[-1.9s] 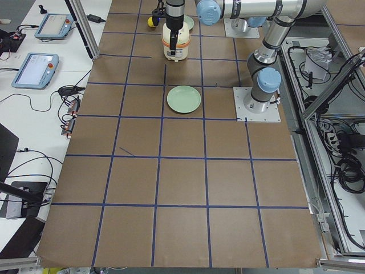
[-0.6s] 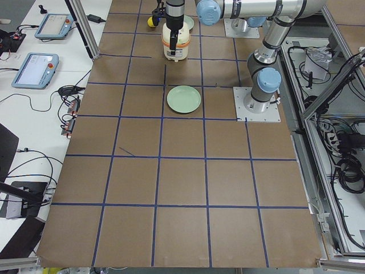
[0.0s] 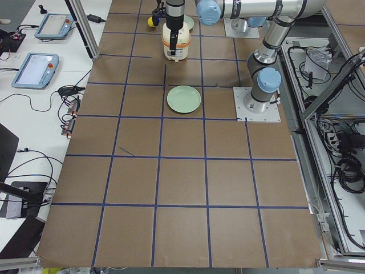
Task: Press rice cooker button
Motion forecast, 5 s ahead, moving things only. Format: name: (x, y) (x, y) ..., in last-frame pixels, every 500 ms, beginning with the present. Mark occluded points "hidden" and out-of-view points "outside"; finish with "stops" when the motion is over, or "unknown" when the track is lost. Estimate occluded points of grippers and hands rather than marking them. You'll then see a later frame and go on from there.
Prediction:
white rice cooker lid: (176, 31) (176, 28) (176, 24) stops

